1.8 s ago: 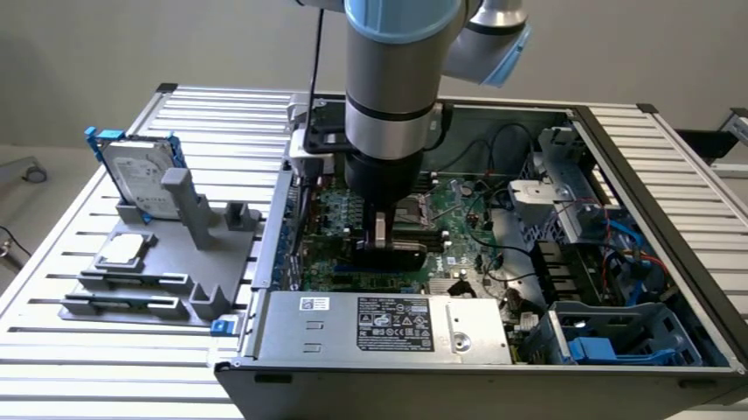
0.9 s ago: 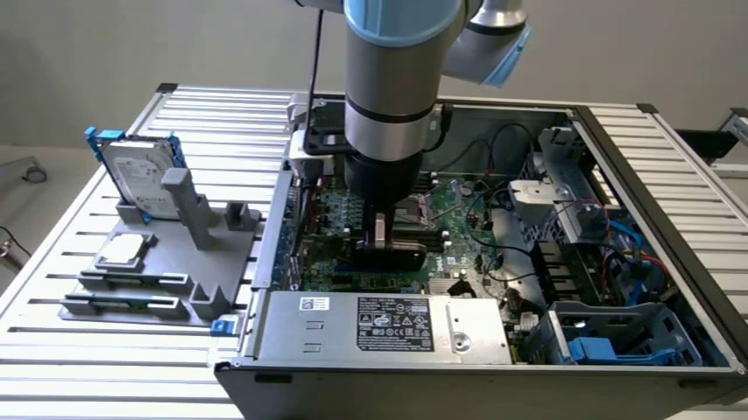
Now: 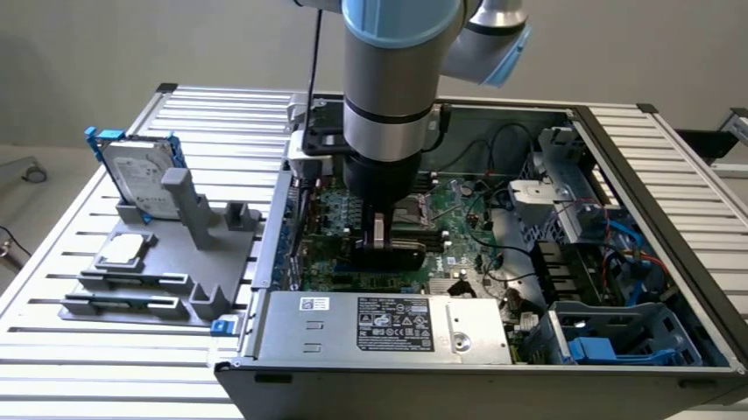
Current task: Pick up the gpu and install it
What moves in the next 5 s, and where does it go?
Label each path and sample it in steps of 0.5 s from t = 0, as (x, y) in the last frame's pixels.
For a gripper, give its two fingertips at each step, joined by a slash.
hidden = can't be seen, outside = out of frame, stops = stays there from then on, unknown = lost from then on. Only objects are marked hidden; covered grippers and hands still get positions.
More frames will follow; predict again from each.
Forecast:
gripper: (371, 241)/(371, 252) (370, 241)/(371, 251) (370, 241)/(371, 251) (370, 241)/(371, 251) (370, 240)/(370, 251) (370, 242)/(370, 252) (370, 242)/(370, 253) (369, 241)/(370, 253) (369, 230)/(370, 254) (369, 222)/(370, 246) (370, 217)/(371, 240)

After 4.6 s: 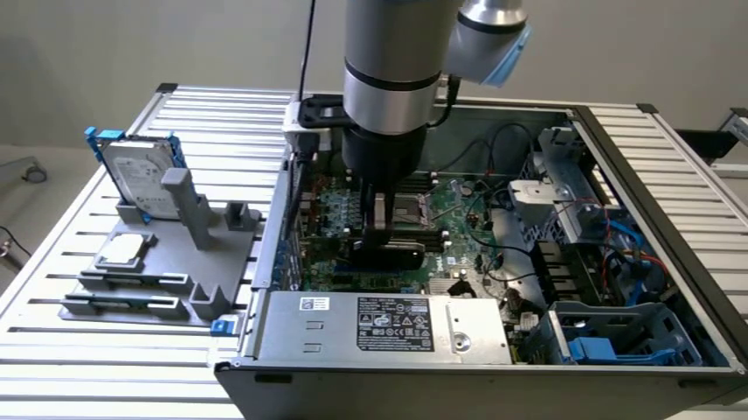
gripper: (370, 220)/(370, 244) (370, 220)/(371, 238) (370, 226)/(370, 232) (370, 228)/(370, 229) (370, 228)/(370, 229) (370, 228)/(370, 229) (366, 228)/(366, 228) (364, 231)/(364, 231) stops

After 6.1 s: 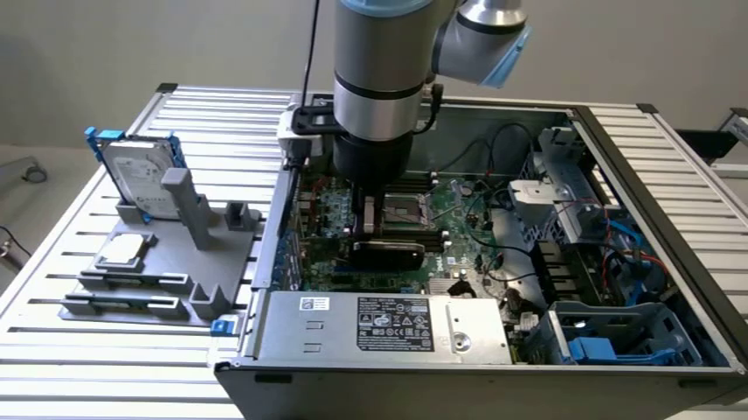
gripper: (362, 235)/(362, 235) (362, 236)/(362, 237) (362, 237)/(362, 238) (362, 236)/(362, 237) (362, 228)/(362, 229) (356, 228)/(356, 228) (343, 227)/(343, 228) (328, 226)/(328, 227) (319, 225)/(319, 225) (314, 225)/(314, 225) (311, 226)/(311, 226)

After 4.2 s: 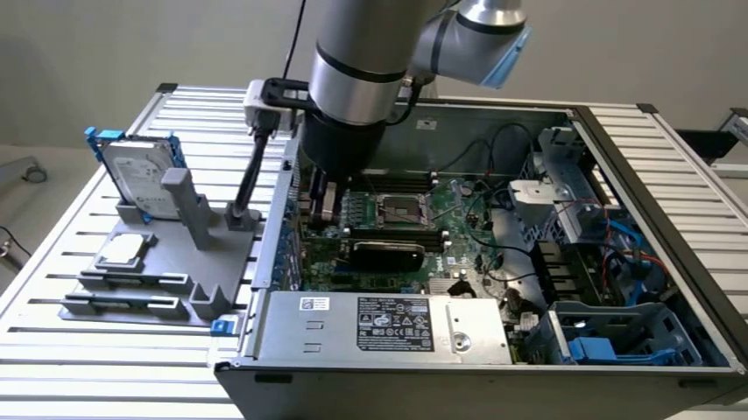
gripper: (317, 225)/(317, 225) (313, 225)/(313, 226) (309, 226)/(309, 227) (304, 228)/(304, 228) stops

